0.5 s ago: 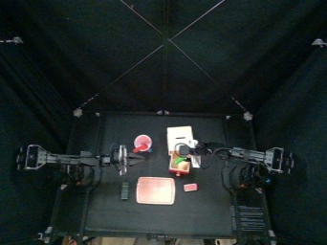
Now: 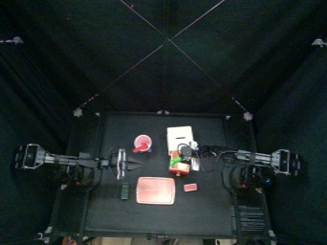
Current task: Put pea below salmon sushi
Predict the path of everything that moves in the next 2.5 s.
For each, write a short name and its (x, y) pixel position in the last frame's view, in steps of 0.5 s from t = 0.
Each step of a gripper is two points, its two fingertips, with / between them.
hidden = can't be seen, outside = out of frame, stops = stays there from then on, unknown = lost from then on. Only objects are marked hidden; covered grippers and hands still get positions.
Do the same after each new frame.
green toy pea pod: (176, 161) (175, 178) (185, 194) (189, 199) (188, 200) (189, 203)
right gripper: (176, 159)/(178, 163) (176, 175)/(176, 180) (186, 192)/(187, 196) (190, 196)/(191, 201) (189, 197)/(190, 202) (190, 200)/(191, 206)

